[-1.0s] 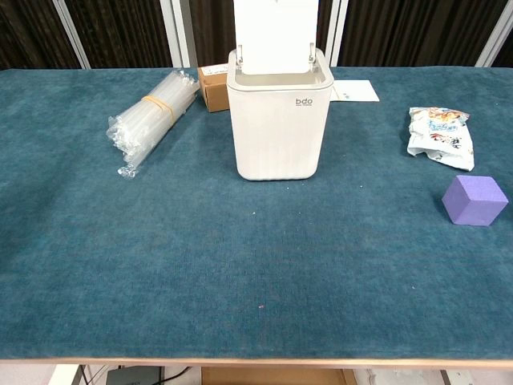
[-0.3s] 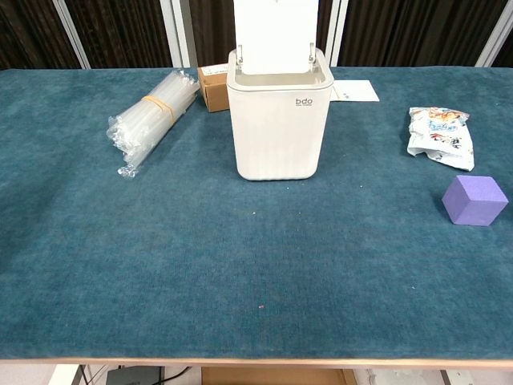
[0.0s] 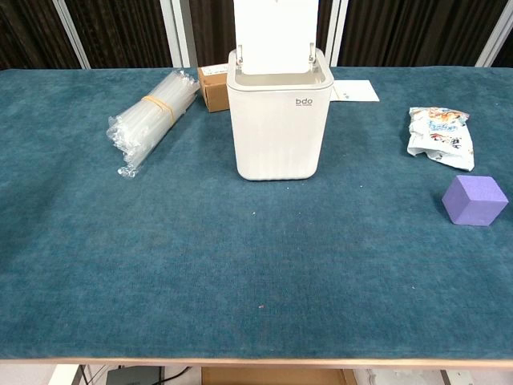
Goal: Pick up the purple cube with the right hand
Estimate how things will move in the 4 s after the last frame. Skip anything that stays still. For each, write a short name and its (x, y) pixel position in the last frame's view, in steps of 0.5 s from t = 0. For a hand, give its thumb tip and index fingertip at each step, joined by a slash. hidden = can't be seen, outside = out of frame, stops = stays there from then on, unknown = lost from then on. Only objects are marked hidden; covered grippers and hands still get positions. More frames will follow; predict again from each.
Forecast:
purple cube: (475, 201) (475, 201) (475, 201) (473, 198) (479, 89) (406, 0) (292, 20) hidden hidden
right robot hand: outside outside (511, 207)/(459, 157) (467, 209)/(446, 191) (471, 101)/(454, 78) outside (285, 19)/(269, 2) (306, 82)/(264, 12) (459, 61)/(473, 0)

